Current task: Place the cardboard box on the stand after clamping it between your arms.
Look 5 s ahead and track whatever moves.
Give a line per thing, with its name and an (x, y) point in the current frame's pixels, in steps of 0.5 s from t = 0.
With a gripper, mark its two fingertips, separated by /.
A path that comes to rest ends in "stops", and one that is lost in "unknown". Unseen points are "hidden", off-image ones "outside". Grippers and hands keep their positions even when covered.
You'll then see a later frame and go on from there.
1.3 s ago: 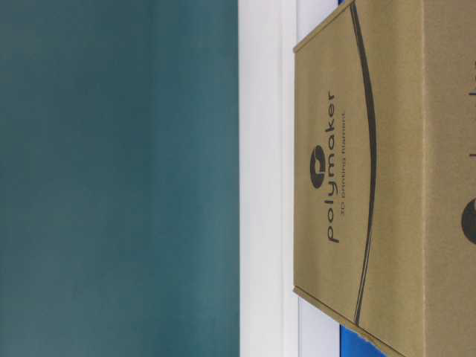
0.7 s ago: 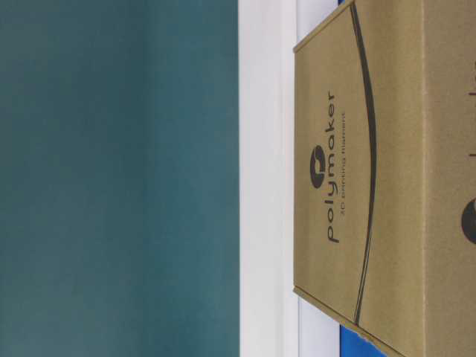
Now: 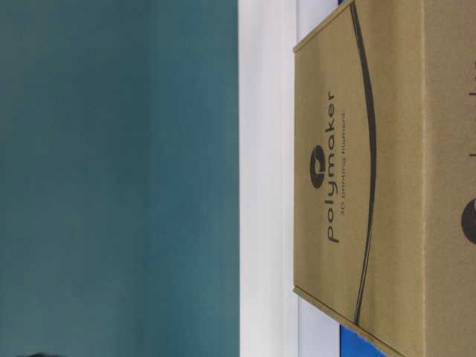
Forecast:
brown cardboard box: (402, 174) (402, 174) (402, 177) (368, 175) (313, 169) (257, 162) (233, 161) (231, 162) (221, 164) (208, 160) (193, 156)
left gripper: outside (358, 337)/(387, 356) (355, 325)/(387, 353) (322, 315)/(351, 349) (269, 312)/(290, 345) (217, 309)/(230, 341) (195, 307)/(204, 338) (193, 304)/(202, 332) (179, 292)/(184, 316) (180, 289)/(184, 312) (164, 270)/(167, 286)
right gripper: outside (357, 0)/(387, 0) (360, 21)/(391, 2) (330, 32)/(359, 3) (276, 27)/(300, 2) (223, 23)/(241, 1) (201, 21)/(216, 0) (203, 25)/(216, 0) (208, 37)/(219, 0) (205, 56)/(219, 15) (207, 67)/(225, 28)

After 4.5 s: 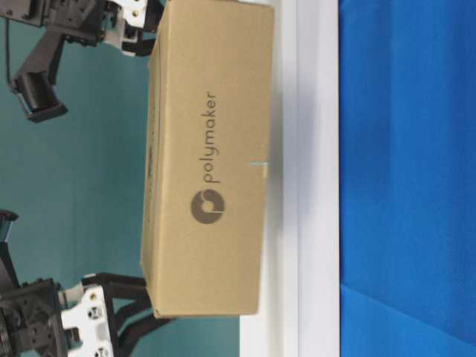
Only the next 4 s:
brown cardboard box: (207, 160) (193, 156) (202, 169) (207, 163) (217, 165) (227, 167) (237, 163) stops
left gripper: (180, 289)/(184, 312) (164, 270)/(167, 286) (196, 277)/(204, 290) (199, 266)/(203, 276) (199, 266)/(203, 275) (199, 266)/(204, 274) (213, 263)/(217, 271) (213, 266)/(217, 274) (189, 310)/(193, 317)
right gripper: (205, 56)/(219, 15) (207, 67)/(225, 28) (197, 86)/(206, 57) (202, 85)/(210, 57) (219, 88)/(229, 59) (236, 91)/(248, 62) (238, 86)/(248, 58) (238, 88)/(252, 54) (207, 27)/(217, 17)

